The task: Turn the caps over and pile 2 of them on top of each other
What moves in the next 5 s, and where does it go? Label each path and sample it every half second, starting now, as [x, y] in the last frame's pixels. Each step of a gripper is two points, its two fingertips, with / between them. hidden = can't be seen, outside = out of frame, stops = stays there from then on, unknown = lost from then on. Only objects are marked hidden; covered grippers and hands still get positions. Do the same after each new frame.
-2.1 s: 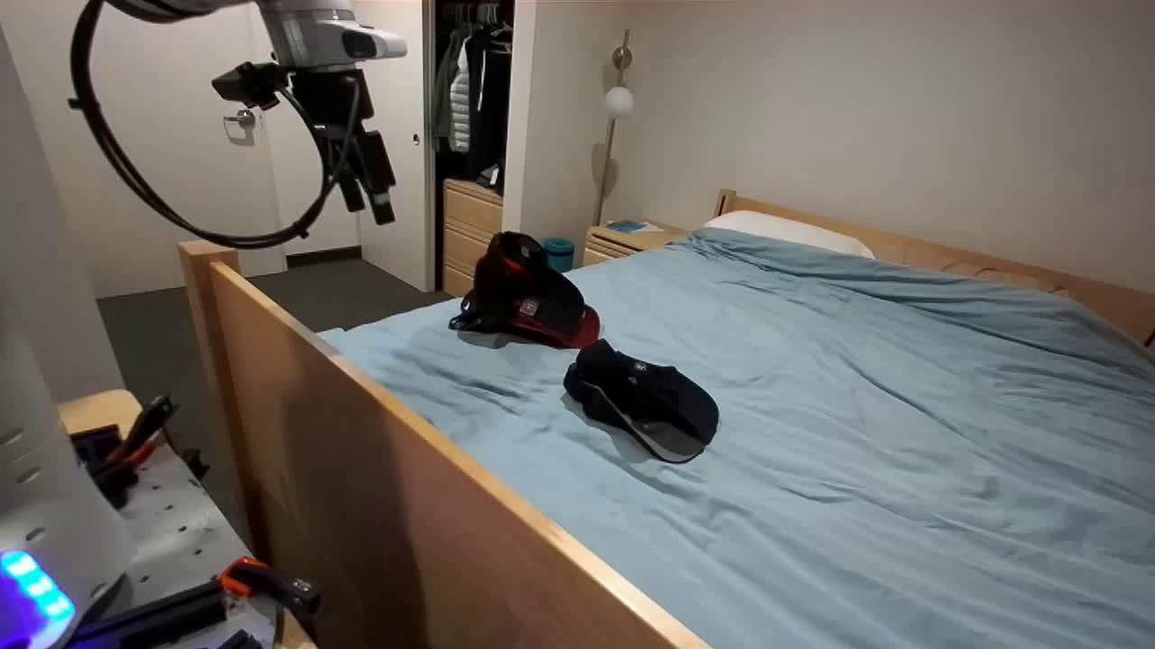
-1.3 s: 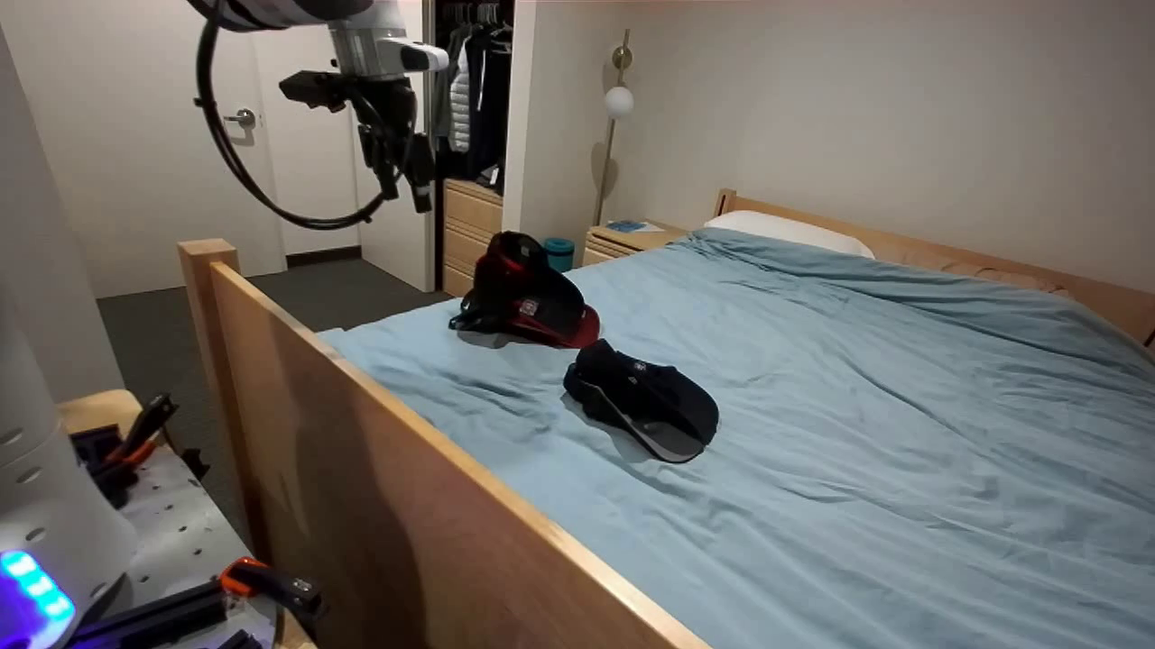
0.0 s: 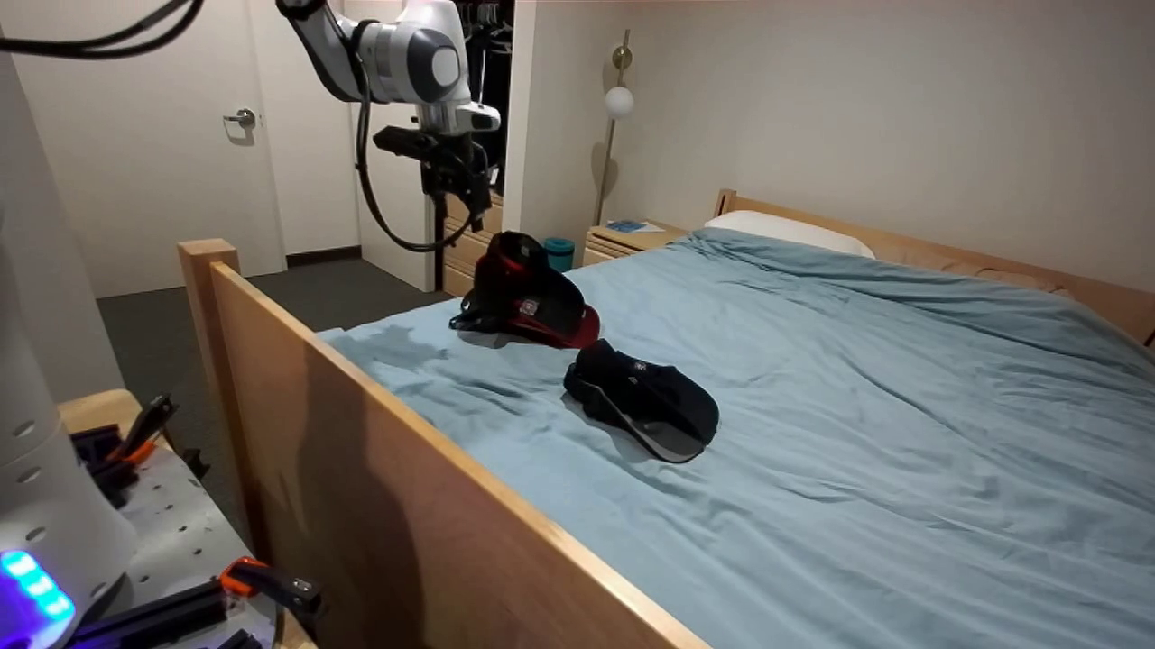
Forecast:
black and red cap: [527, 279] [527, 279] [527, 279] [528, 279] [528, 279] [527, 275] [524, 249] [476, 231] [410, 237] [394, 256] [399, 272]
gripper: [476, 230]/[445, 219] [500, 238]/[469, 227] [509, 240]/[478, 229] [511, 242]/[489, 233] [503, 242]/[496, 239] [509, 230]/[508, 229] [531, 184]/[529, 184] [473, 170]/[472, 169] [409, 175]/[407, 174] [371, 188]/[369, 187] [417, 228]/[416, 226]

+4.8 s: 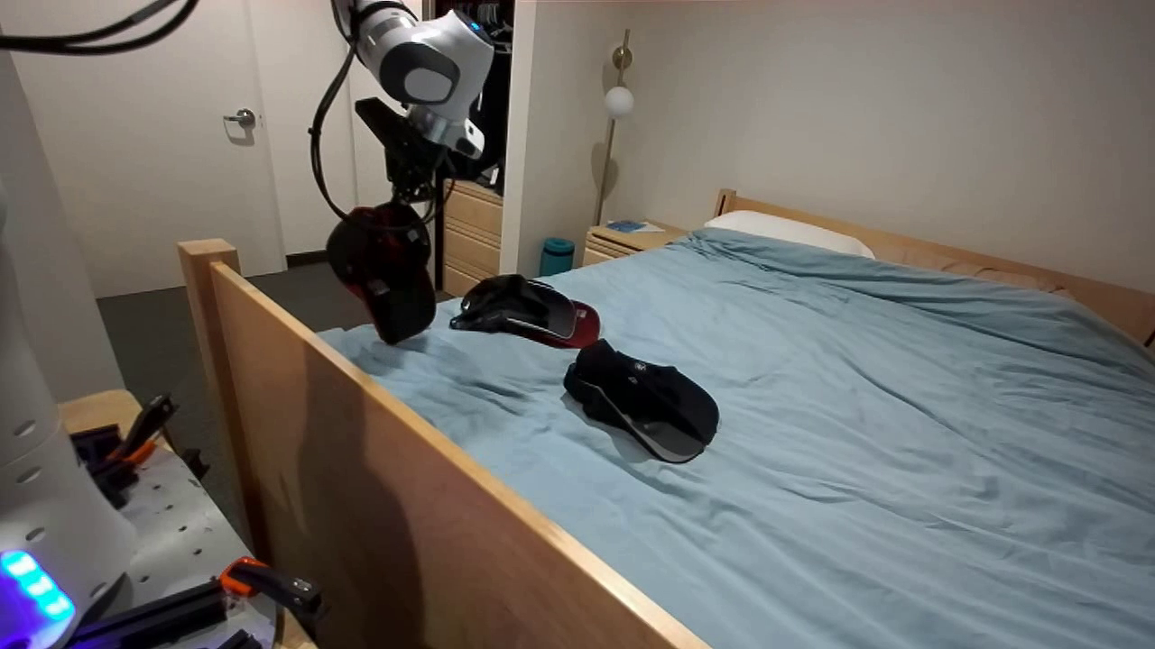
black and red cap: [383, 269] [422, 278] [448, 276] [426, 268] [404, 260] [415, 265] [425, 270] [437, 280] [446, 293] [448, 304] [455, 333]
gripper: [396, 210]/[394, 208] [450, 243]/[449, 241] [468, 219]/[467, 218] [455, 219]/[454, 218] [396, 199]/[395, 198] [399, 207]/[398, 206] [445, 227]/[443, 225] [474, 244]/[472, 243] [490, 276]/[488, 275] [490, 310]/[488, 309] [506, 328]/[495, 323]

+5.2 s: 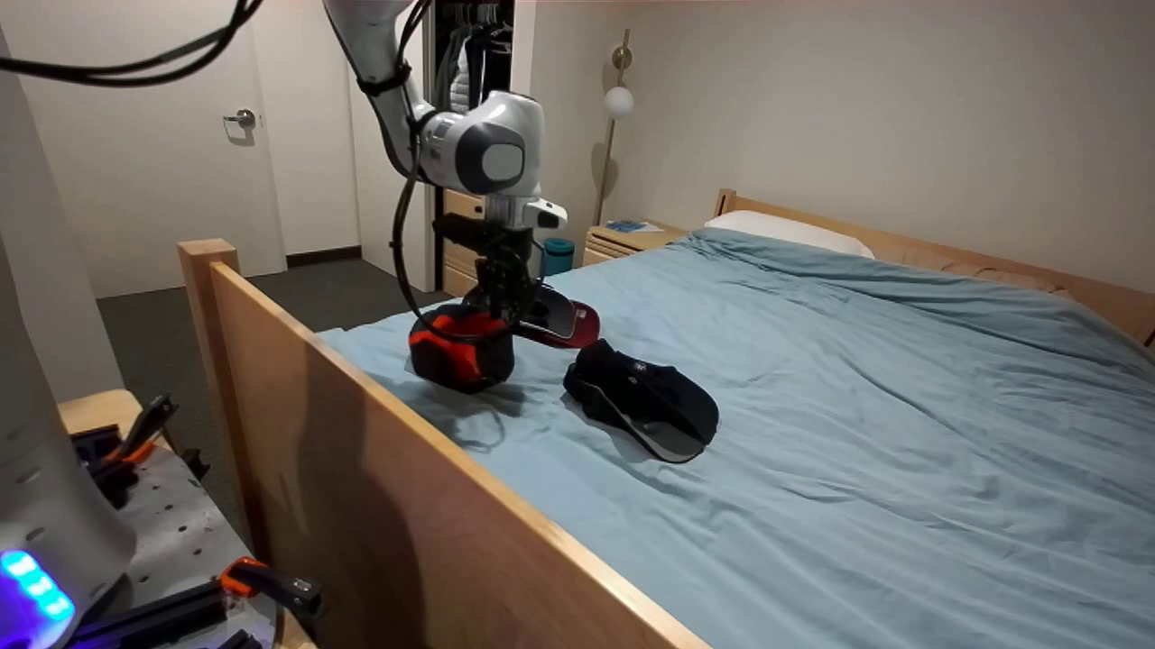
gripper: [513, 329]/[496, 320] [519, 269]/[494, 251] [489, 231]/[462, 215] [482, 239]/[456, 224] [494, 275]/[471, 257] [489, 294]/[468, 273] [494, 298]/[472, 275] [488, 299]/[465, 275] [487, 303]/[463, 279] [489, 305]/[467, 286] [480, 301]/[471, 292]

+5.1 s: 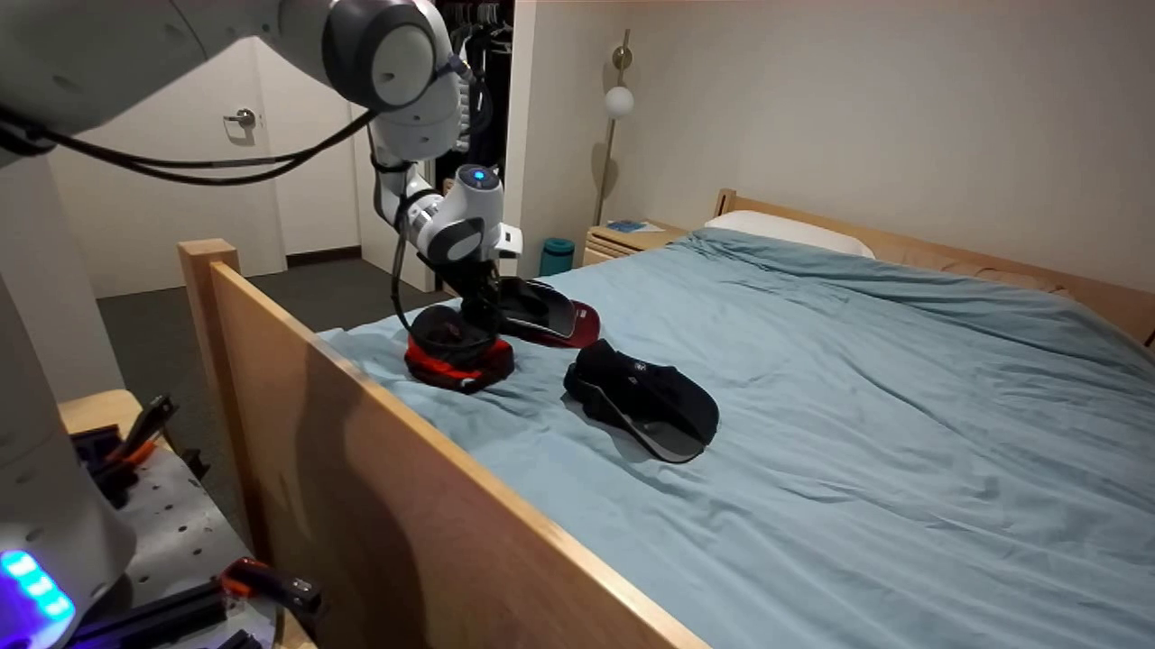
dark gray cap: [516, 308] [492, 283] [453, 245] [404, 211] [363, 230] [376, 250] [391, 266] [407, 285] [425, 304] [443, 323] [443, 328]
gripper: [479, 300]/[471, 293] [465, 260]/[463, 258] [436, 187]/[433, 185] [400, 152]/[398, 149] [364, 170]/[361, 167] [369, 187]/[368, 183] [400, 213]/[400, 210] [457, 253]/[456, 250] [480, 293]/[479, 290] [482, 321]/[481, 318] [501, 331]/[496, 322]

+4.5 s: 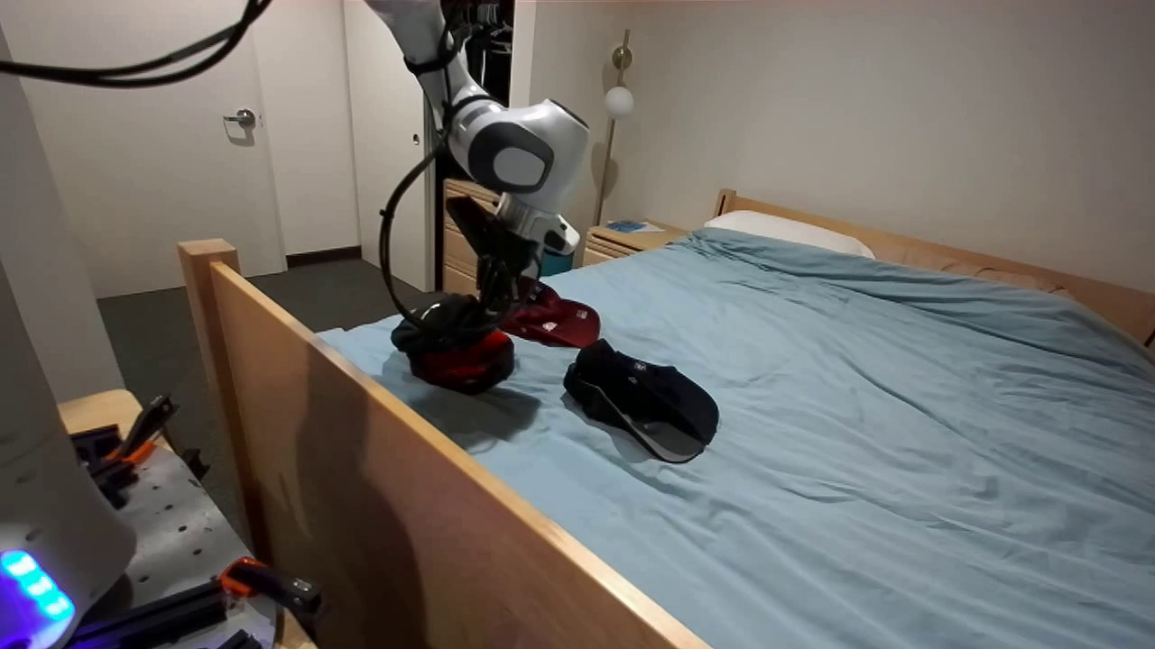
red cap: [541, 315] [541, 315] [541, 315] [541, 315] [541, 315] [541, 315] [541, 315] [541, 315] [541, 315] [541, 315] [519, 298]
gripper: [482, 322]/[481, 320] [506, 329]/[500, 319] [533, 271]/[517, 251] [505, 251]/[481, 232] [512, 261]/[487, 246] [511, 268]/[486, 253] [517, 288]/[491, 272] [518, 296]/[491, 281] [508, 295]/[494, 287] [494, 289]/[493, 289] [484, 259]/[483, 259]

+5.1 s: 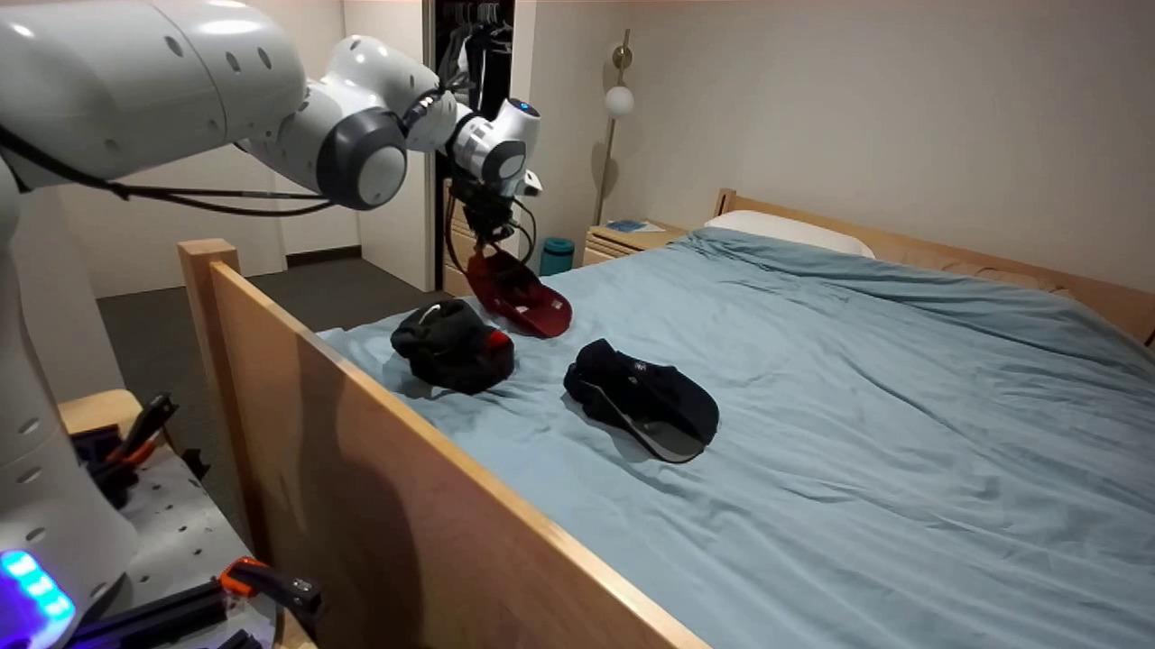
red cap: [516, 296] [466, 247] [433, 204] [473, 201] [480, 209] [493, 221] [502, 234] [510, 248] [522, 269] [536, 297] [545, 314]
gripper: [481, 250]/[480, 250] [447, 192]/[447, 191] [442, 150]/[441, 149] [477, 144]/[476, 144] [480, 149]/[480, 148] [489, 180]/[488, 179] [540, 210]/[539, 210] [544, 226]/[543, 225] [561, 245]/[560, 244] [595, 267]/[579, 267] [606, 235]/[572, 231]

